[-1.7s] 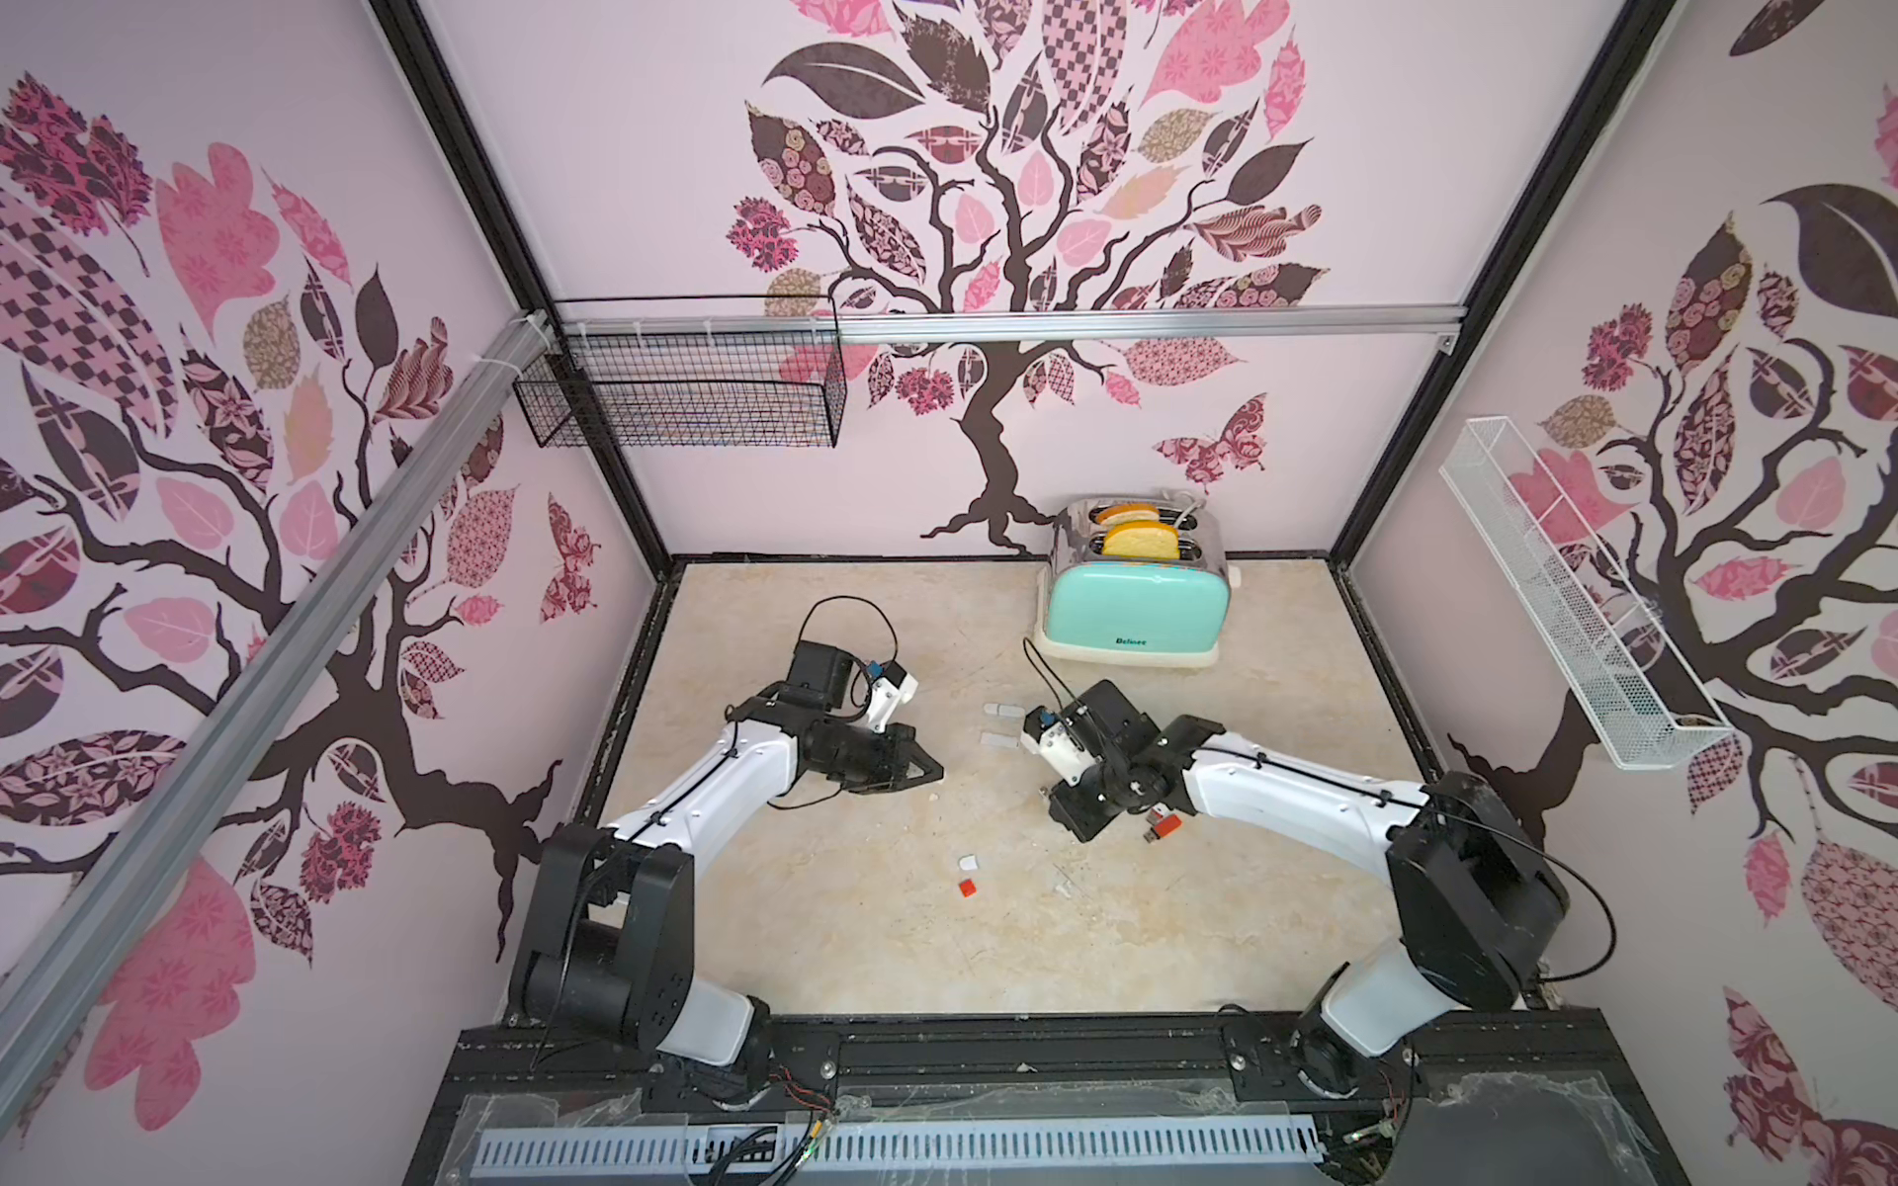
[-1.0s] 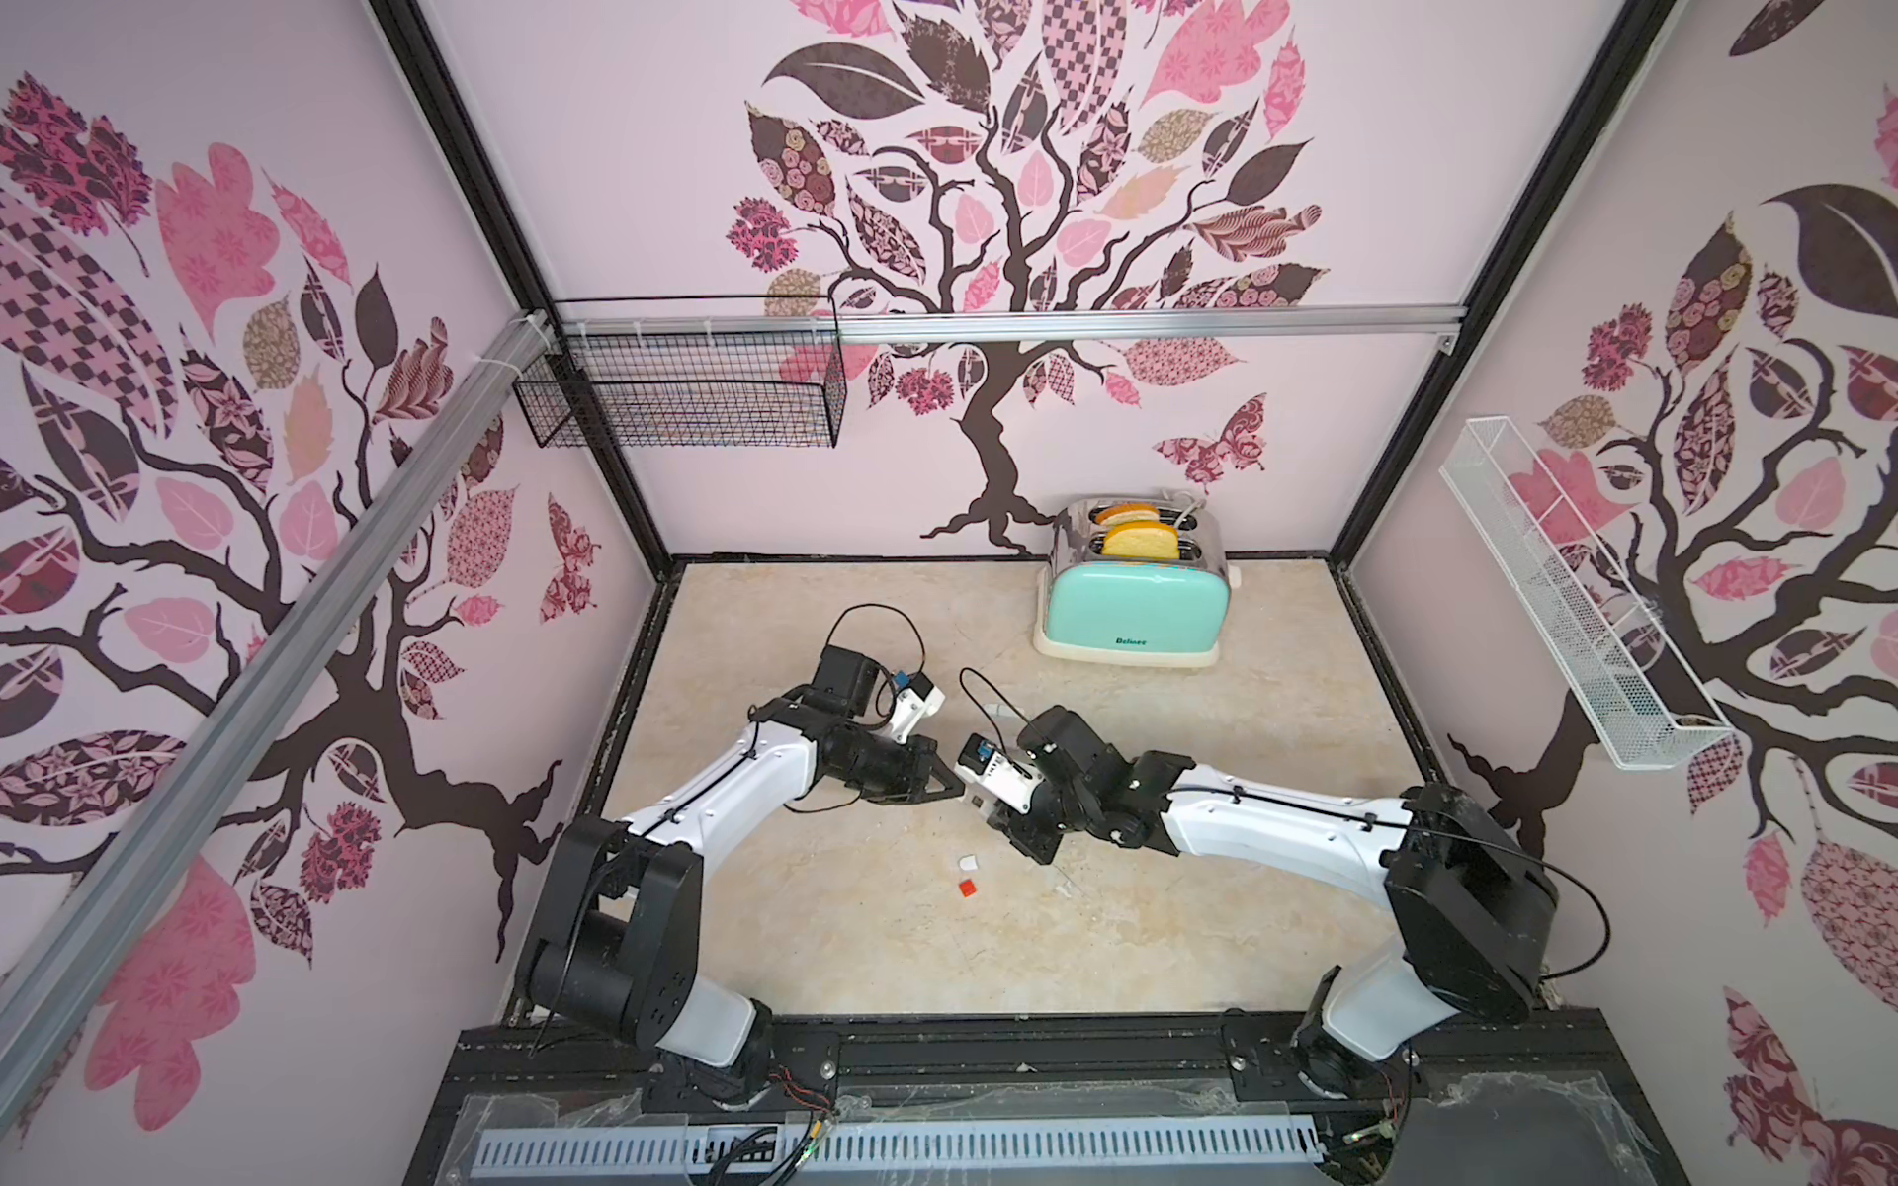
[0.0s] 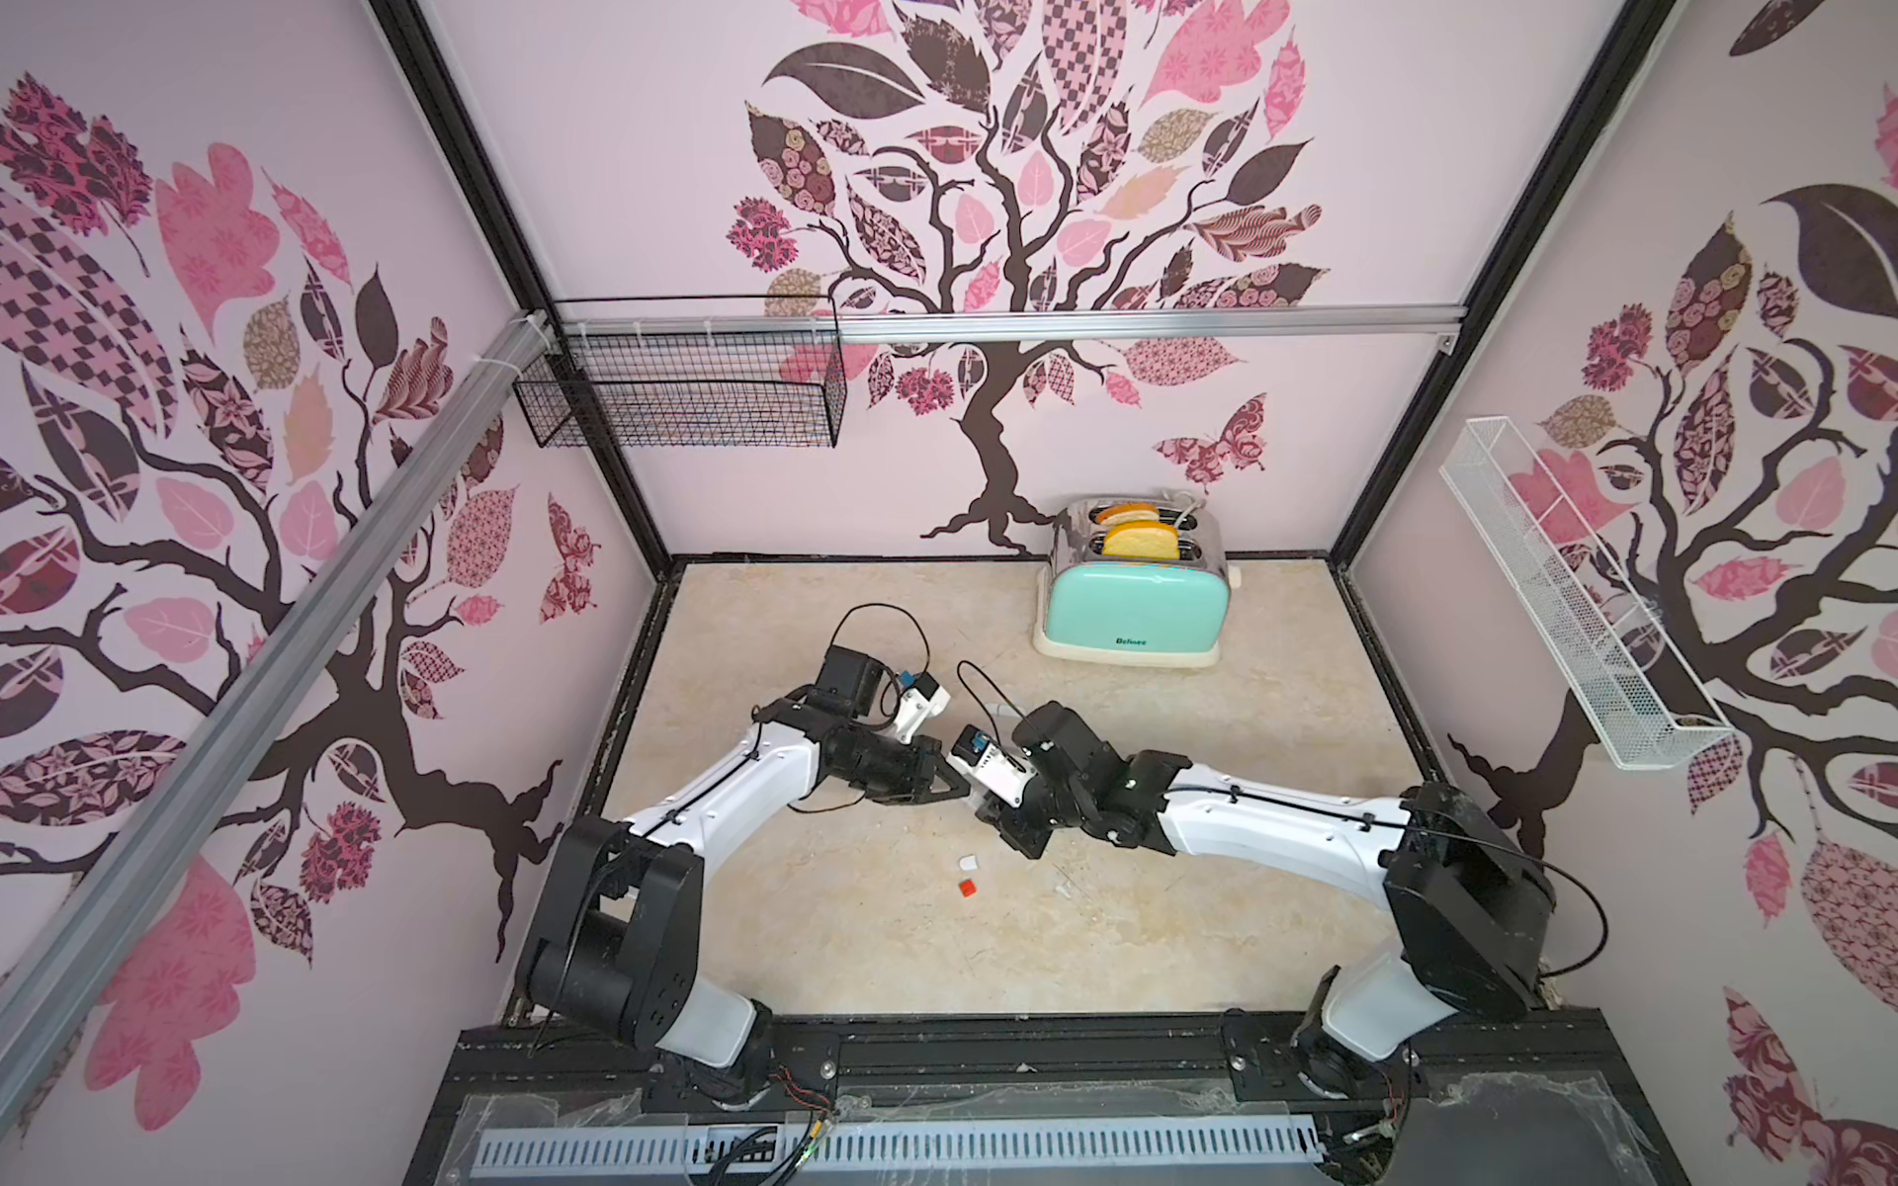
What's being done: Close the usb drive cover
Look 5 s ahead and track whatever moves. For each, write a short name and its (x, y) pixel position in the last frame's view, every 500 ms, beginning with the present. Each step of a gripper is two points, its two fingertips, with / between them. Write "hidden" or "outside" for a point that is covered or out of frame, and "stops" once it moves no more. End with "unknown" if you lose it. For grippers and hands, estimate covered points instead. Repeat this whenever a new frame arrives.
white usb drive: (976, 798) (977, 792) (979, 786) (979, 784) (979, 783) (981, 781) (989, 763) (993, 741) (995, 747) (999, 772) (999, 780)
white usb cap: (970, 792) (971, 784) (973, 777) (975, 775) (976, 776) (974, 777) (980, 756) (985, 734) (985, 742) (985, 769) (985, 777)
robot's left gripper: (962, 791)/(965, 791) (964, 787)/(968, 787) (965, 778)/(969, 778) (966, 781)/(969, 781) (968, 773)/(972, 773) (968, 779)/(972, 779) (918, 767)/(955, 765) (858, 744)/(906, 739) (823, 726)/(876, 720) stops
robot's right gripper: (977, 815)/(983, 804) (977, 809)/(982, 797) (976, 797)/(983, 787) (975, 800)/(980, 788) (975, 794)/(982, 784) (979, 798)/(985, 788) (987, 766)/(993, 755) (1003, 758)/(1008, 747) (999, 751)/(1003, 740) (1006, 775)/(1010, 764) (1001, 794)/(1008, 770)

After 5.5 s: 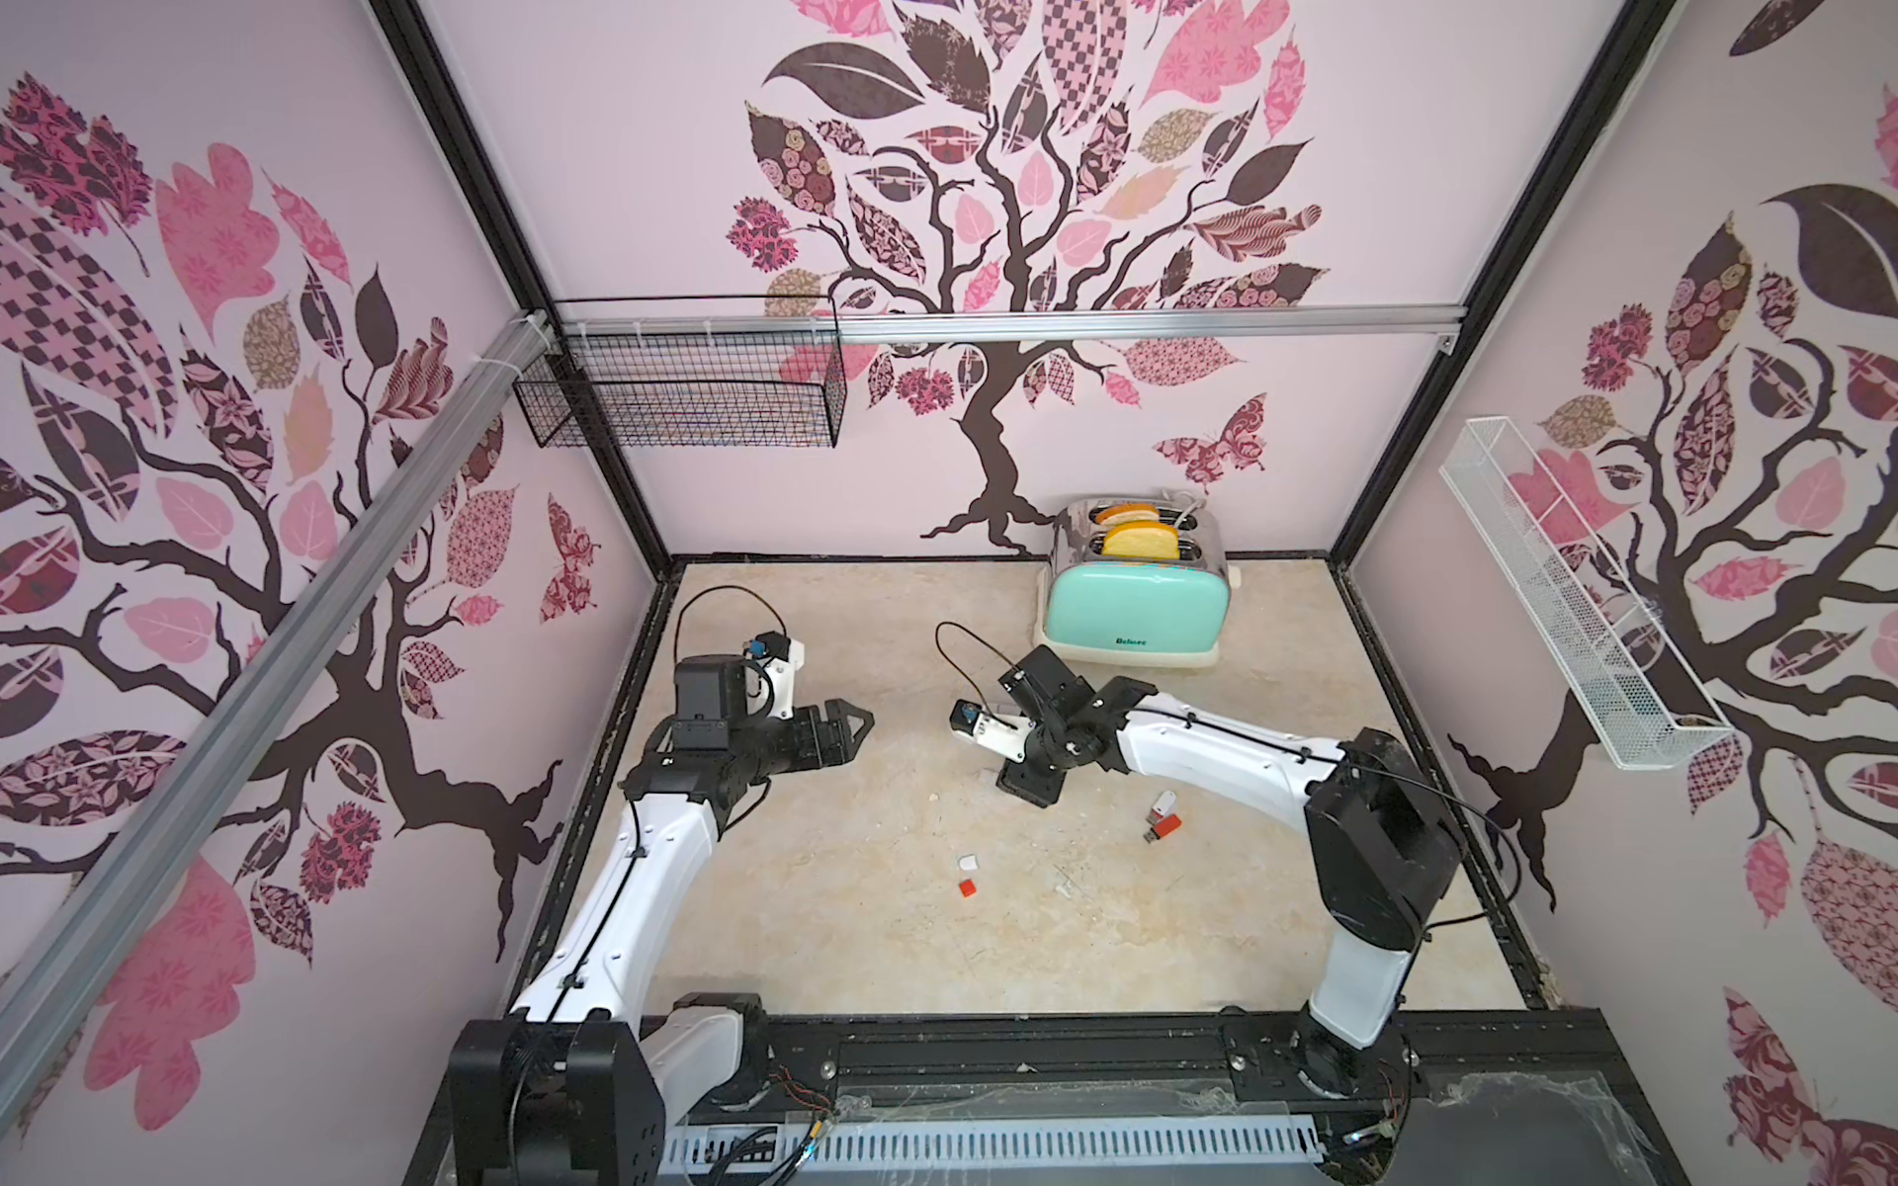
white usb cap: (967, 863) (967, 863) (967, 863) (967, 863) (967, 863) hidden hidden hidden hidden hidden (1011, 848)
robot's left gripper: (815, 727)/(871, 719) (812, 730)/(872, 721) (812, 731)/(873, 722) (813, 732)/(874, 723) (811, 731)/(873, 723) (811, 731)/(872, 722) (811, 731)/(873, 722) (812, 731)/(873, 723) (812, 732)/(873, 723) (813, 733)/(874, 723) (867, 754)/(916, 746)
robot's right gripper: (1004, 791)/(1017, 750) (992, 853)/(998, 810) (984, 871)/(986, 834) (986, 887)/(985, 858) (980, 884)/(978, 857) (977, 880)/(974, 845) (976, 886)/(971, 857) (977, 886)/(973, 865) (975, 887)/(971, 865) (977, 882)/(974, 866) (1012, 847)/(1012, 833)

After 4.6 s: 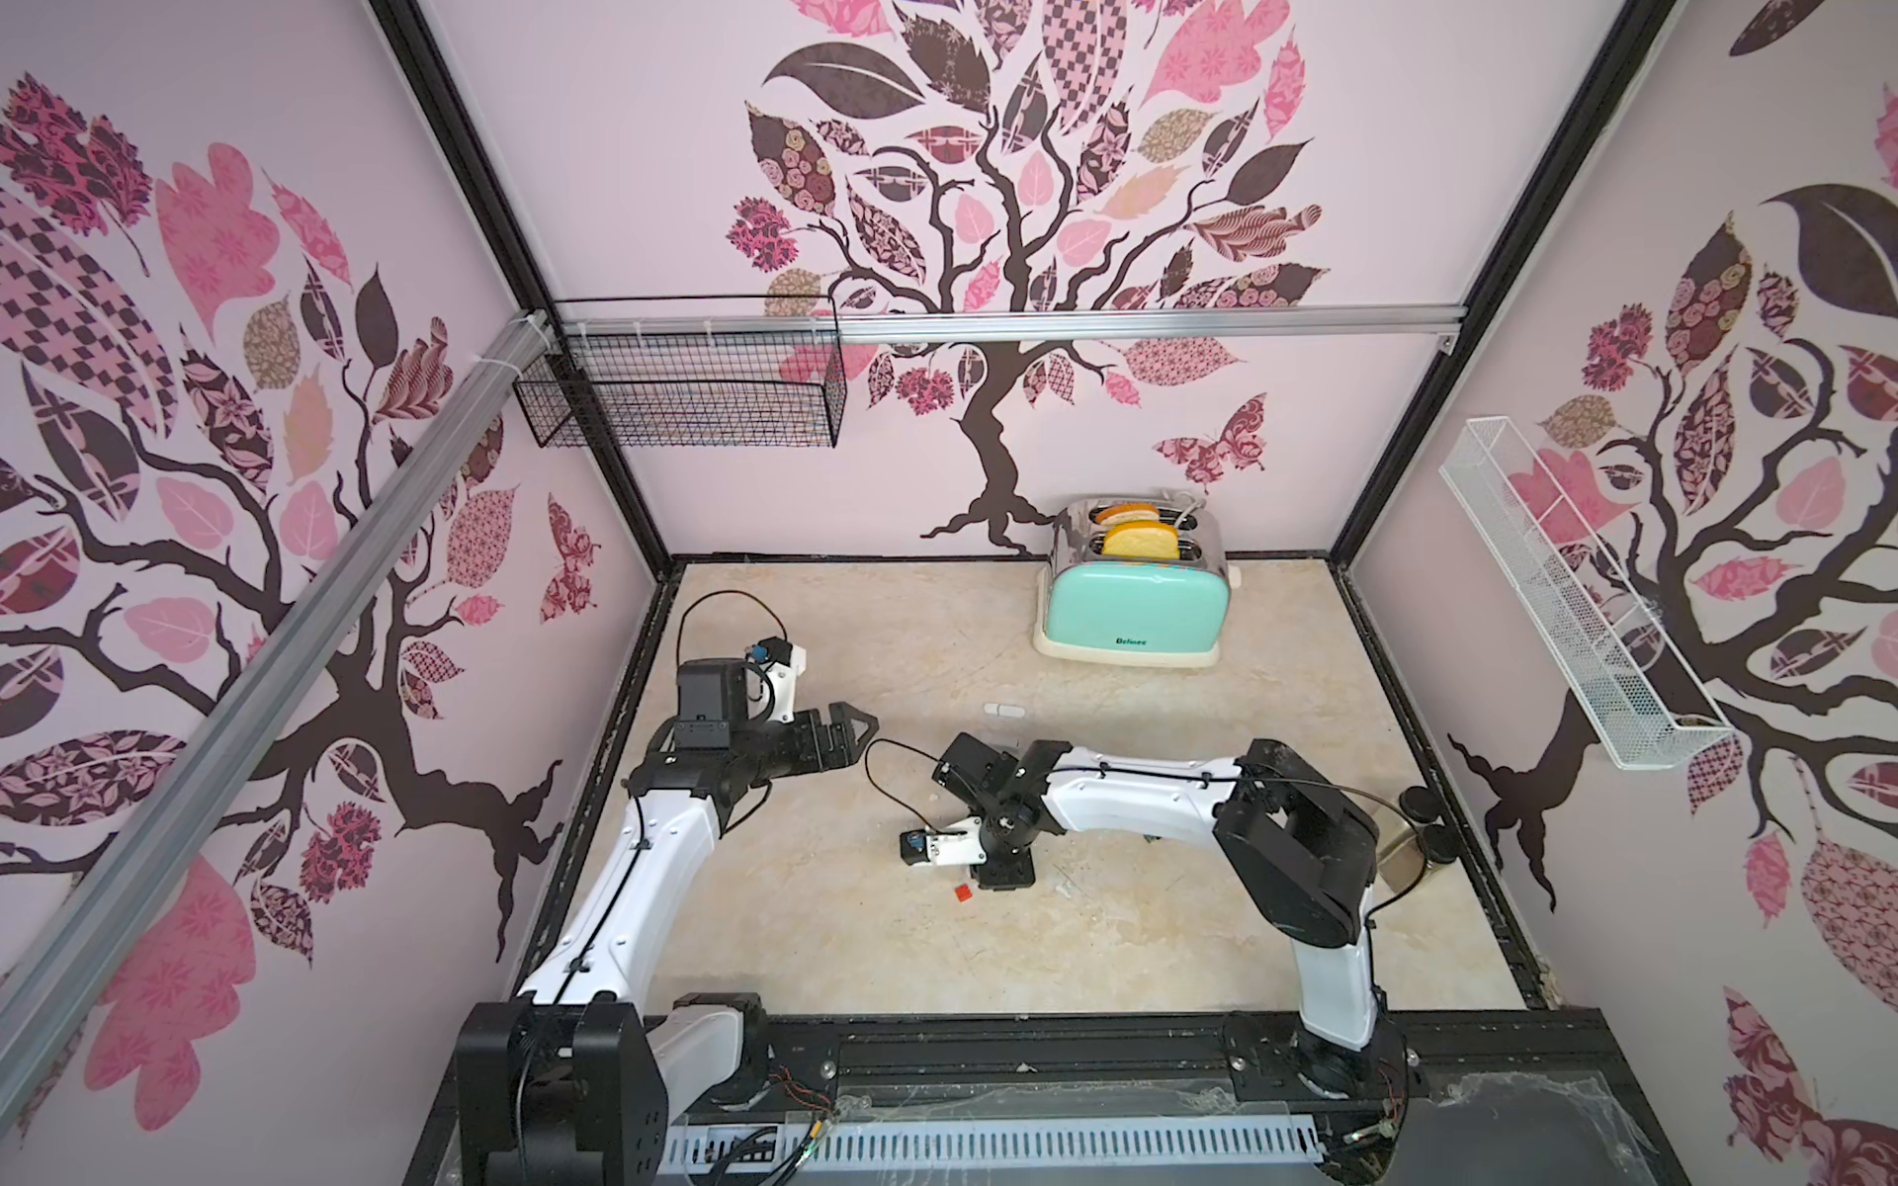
white usb cap: hidden (1011, 848) (1008, 831) (991, 809) (985, 804) (988, 798) (970, 783) (961, 774) stops
robot's left gripper: (816, 734)/(876, 724) (882, 762)/(925, 753) (928, 779)/(959, 771) (967, 793)/(989, 790) (976, 800)/(983, 798) (974, 796)/(979, 795) (956, 783)/(960, 782) (947, 775)/(952, 775) stops
robot's right gripper: (984, 877)/(981, 862) (1015, 845)/(1017, 831) (997, 823)/(1000, 810) (985, 813)/(988, 801) (981, 810)/(985, 798) (990, 817)/(1000, 789) (1081, 746)/(1129, 725) (1136, 766)/(1183, 769) (1134, 774)/(1177, 780) (1148, 800)/(1185, 807) (1133, 805)/(1166, 814)

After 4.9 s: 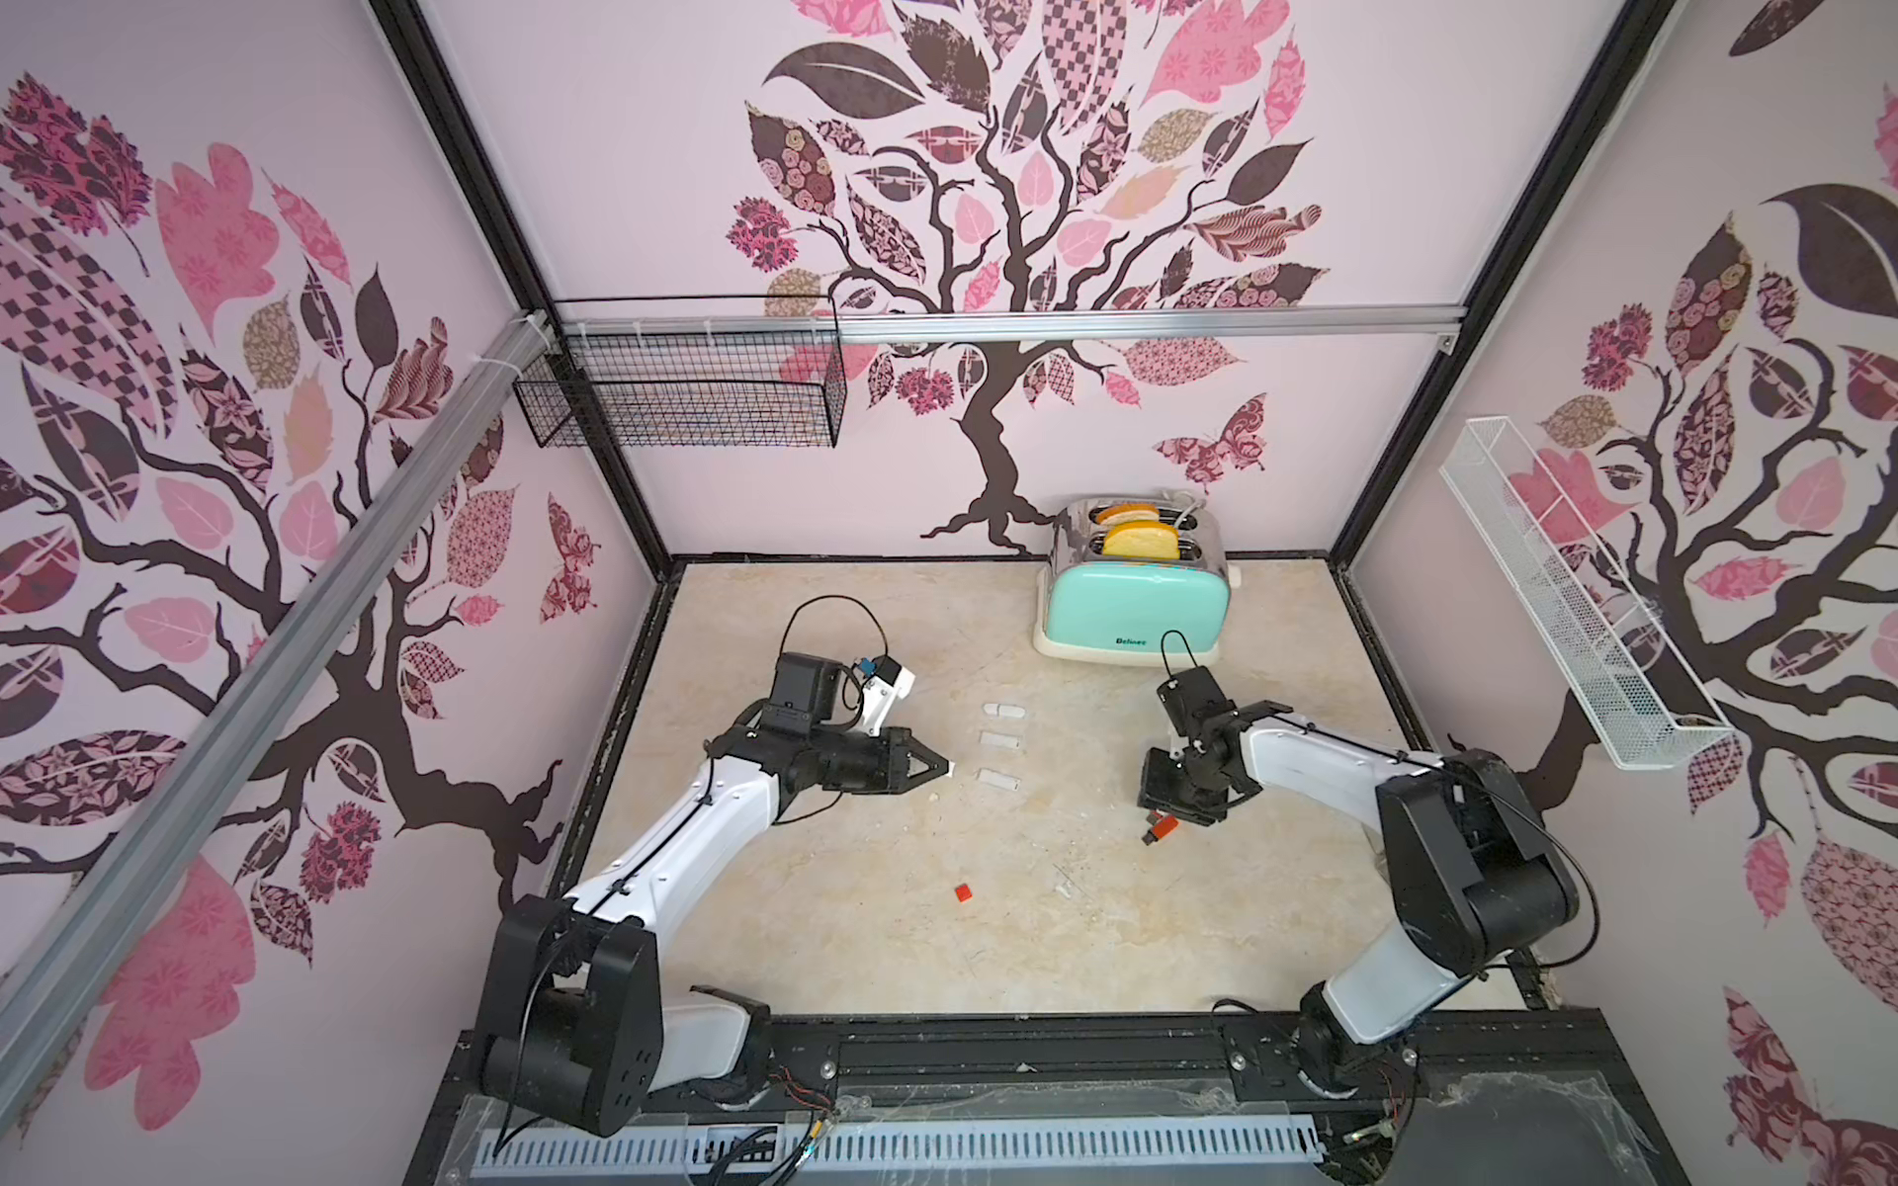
white usb drive: (1157, 806) (1137, 806) (1124, 806) (1124, 803) (1124, 802) (1126, 804) (1120, 801) (1095, 787) (1054, 783) (1009, 803) (992, 809)
robot's right gripper: (1138, 803)/(1171, 813) (1113, 803)/(1145, 812) (1082, 803)/(1114, 811) (1075, 762)/(1111, 766) (1095, 793)/(1130, 796) (1107, 809)/(1136, 807) (1113, 810)/(1131, 806) (1112, 811)/(1124, 808) (1058, 796)/(1067, 790) (1003, 816)/(1009, 805) (991, 826)/(996, 814)

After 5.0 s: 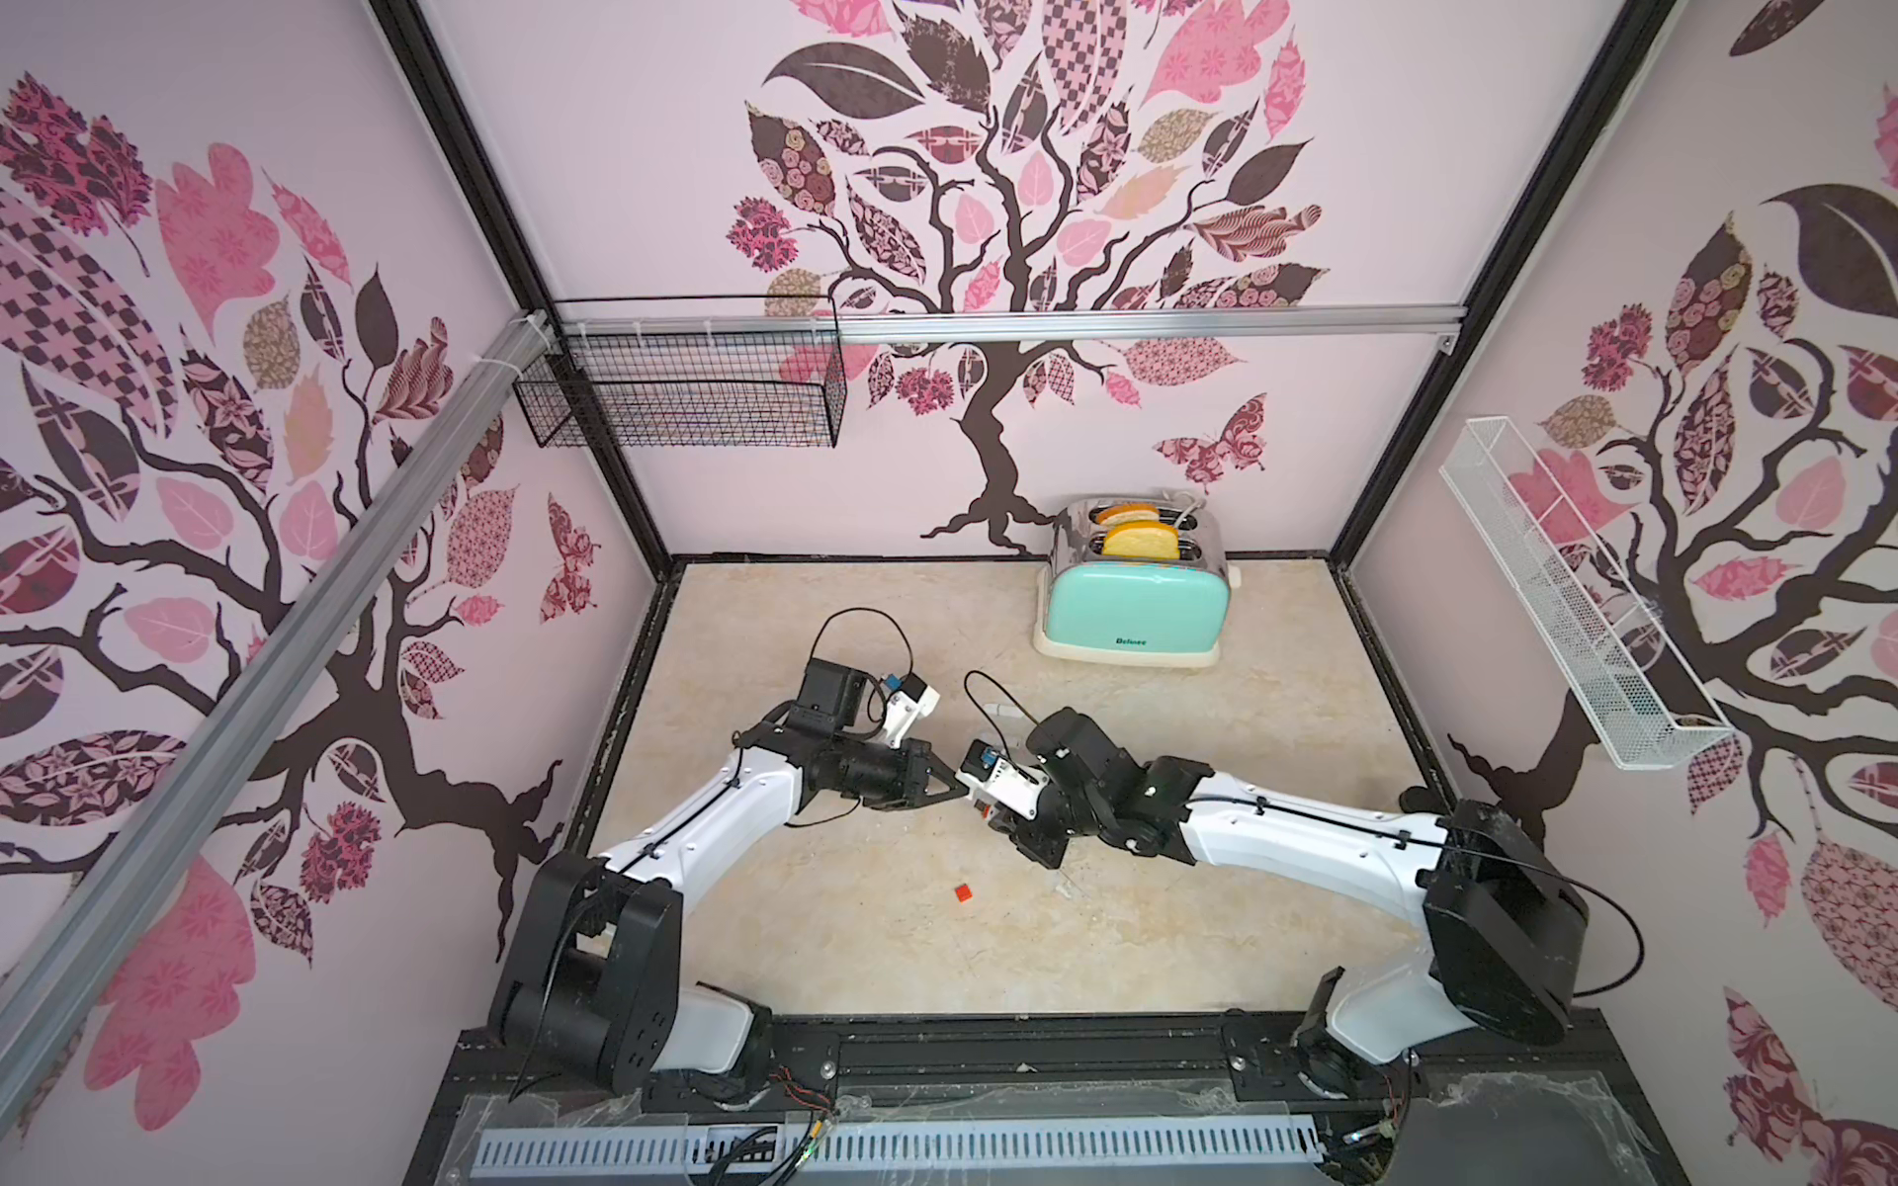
robot's left gripper: (961, 790)/(966, 789) (966, 795)/(970, 794) (968, 801)/(972, 800) (973, 797)/(978, 797) (973, 797)/(977, 797) (968, 798)/(977, 799) (908, 766)/(944, 772) (855, 741)/(908, 754) (798, 722)/(869, 731) stops

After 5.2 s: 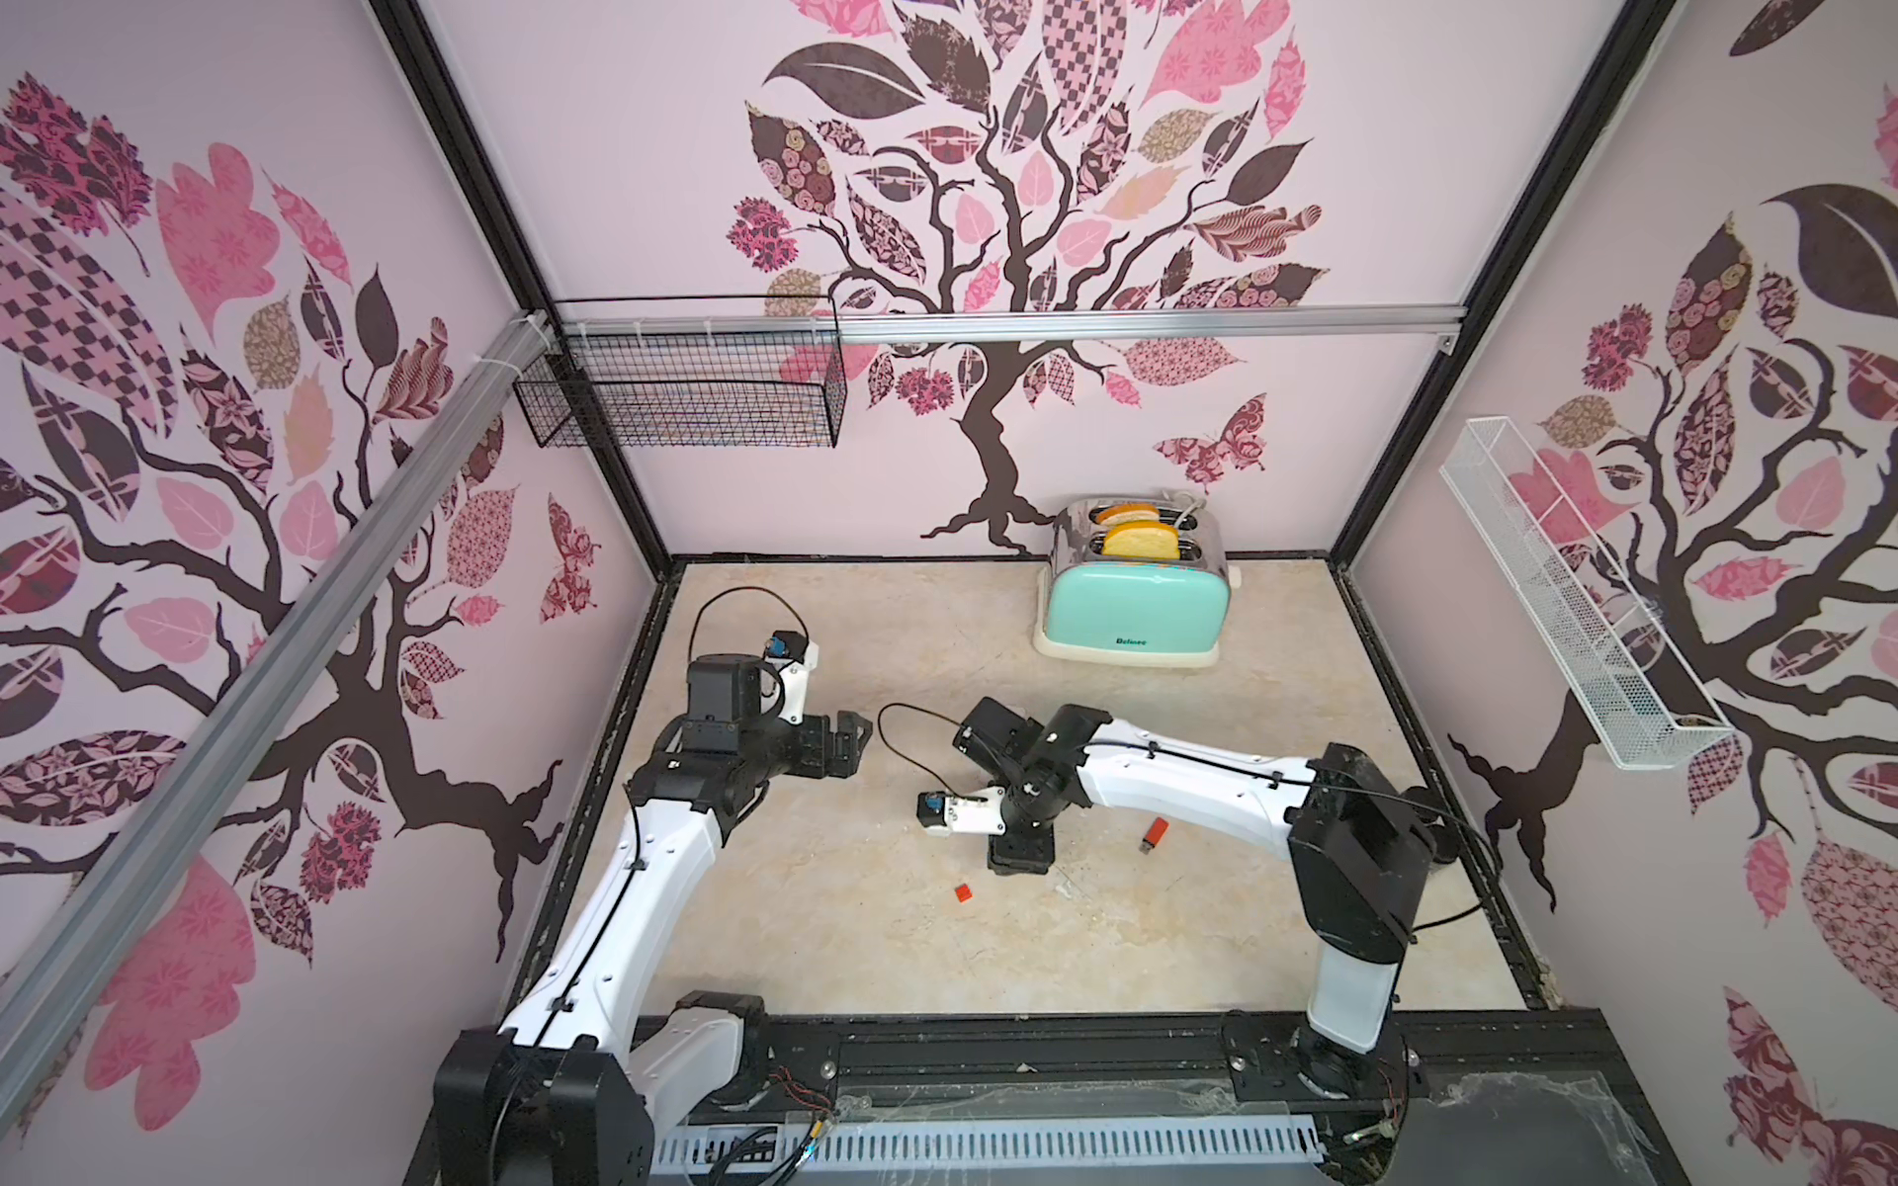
red usb cap: (964, 892) (964, 892) hidden hidden hidden hidden hidden (1017, 872) (1011, 848) (985, 815) (980, 811)
robot's left gripper: (799, 719)/(869, 728) (792, 720)/(863, 724) (794, 720)/(865, 723) (794, 720)/(865, 723) (794, 720)/(865, 723) (795, 719)/(865, 723) (803, 723)/(871, 723) (845, 740)/(899, 728) (922, 781)/(960, 772) (961, 802)/(985, 797) (969, 804)/(983, 801)
robot's right gripper: (1001, 874)/(1000, 827) (992, 921)/(980, 878) (976, 911)/(967, 877) (972, 908)/(966, 887) (971, 904)/(966, 887) (968, 900)/(964, 886) (984, 903)/(980, 890) (1018, 870)/(1017, 858) (1005, 838)/(1007, 826) (983, 812)/(986, 800) (976, 814)/(979, 803)

